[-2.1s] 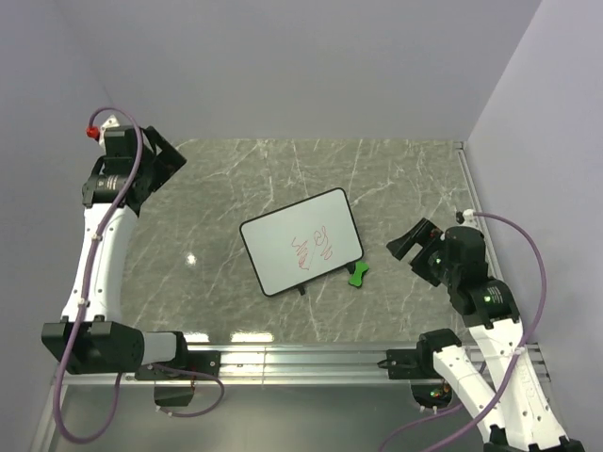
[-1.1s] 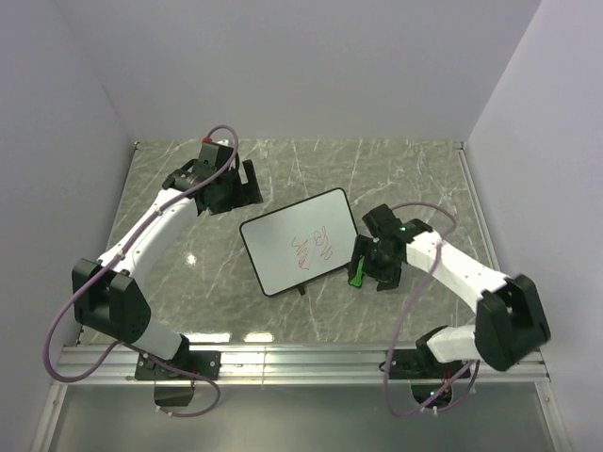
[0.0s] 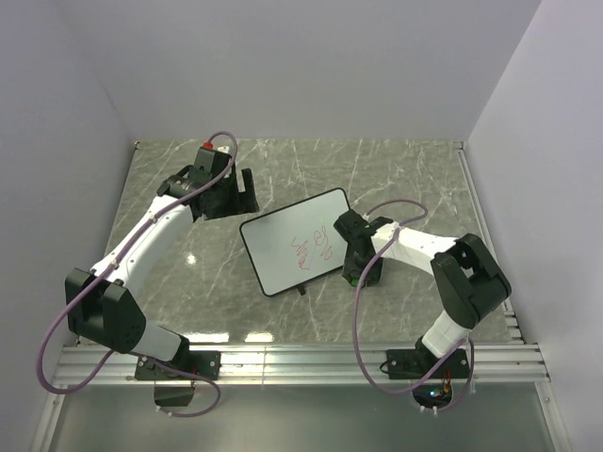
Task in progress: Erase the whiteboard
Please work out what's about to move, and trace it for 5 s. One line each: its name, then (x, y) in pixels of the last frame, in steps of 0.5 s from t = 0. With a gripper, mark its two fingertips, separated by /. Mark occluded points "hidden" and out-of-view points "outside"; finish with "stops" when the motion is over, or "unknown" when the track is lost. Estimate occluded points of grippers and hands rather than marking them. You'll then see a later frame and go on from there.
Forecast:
green bone-shaped eraser: (358, 274) (364, 284) (369, 293) (367, 293) (368, 293) (368, 287) (351, 261) (327, 239) (322, 240) (332, 258) (341, 262)
robot's left gripper: (227, 214)/(257, 208) (231, 217)/(260, 212) (234, 219)/(264, 214) (235, 220)/(266, 215) (235, 220)/(265, 216) (255, 198)/(284, 199) (287, 216)/(296, 216) (296, 220)/(298, 220) stops
robot's right gripper: (352, 280)/(368, 283) (362, 286)/(372, 289) (355, 295)/(380, 301) (358, 289)/(375, 292) (364, 293)/(371, 295) (366, 291)/(371, 292) (351, 263)/(356, 264) (311, 228)/(316, 229) (315, 238)/(320, 240) (324, 254)/(329, 256) (339, 267)/(344, 269)

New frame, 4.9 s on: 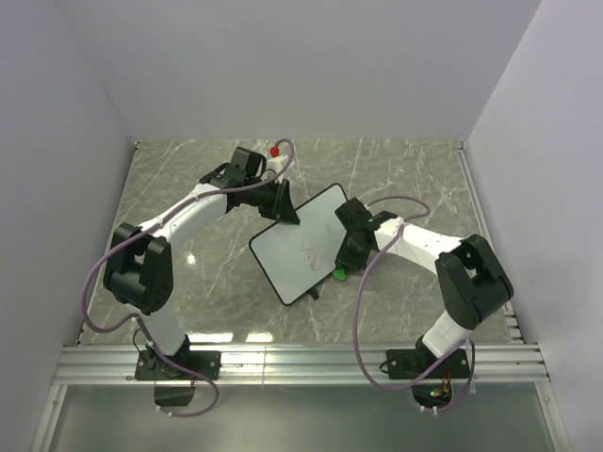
green bone-shaped eraser: (343, 268) (333, 234) (324, 215) (329, 245) (307, 240) (319, 259) (307, 253) (296, 249) (313, 279) (357, 232) (386, 256)
robot's left gripper: (296, 221)/(298, 222) (296, 218)/(298, 219) (295, 220)/(297, 220) (297, 220)/(299, 220) (296, 220)/(298, 221) (294, 223)/(296, 223) (294, 224)/(295, 225) (290, 227)/(292, 227) (290, 227)/(292, 227) (289, 227)/(293, 228) (271, 220)/(295, 226)
robot's right gripper: (339, 268)/(344, 270) (328, 233)/(333, 235) (319, 215)/(324, 218) (325, 250)/(329, 252) (299, 234)/(304, 236) (320, 266)/(325, 268) (318, 268)/(323, 270) (289, 246)/(293, 249) (310, 282)/(315, 284) (347, 220)/(352, 223) (381, 252)/(391, 260)

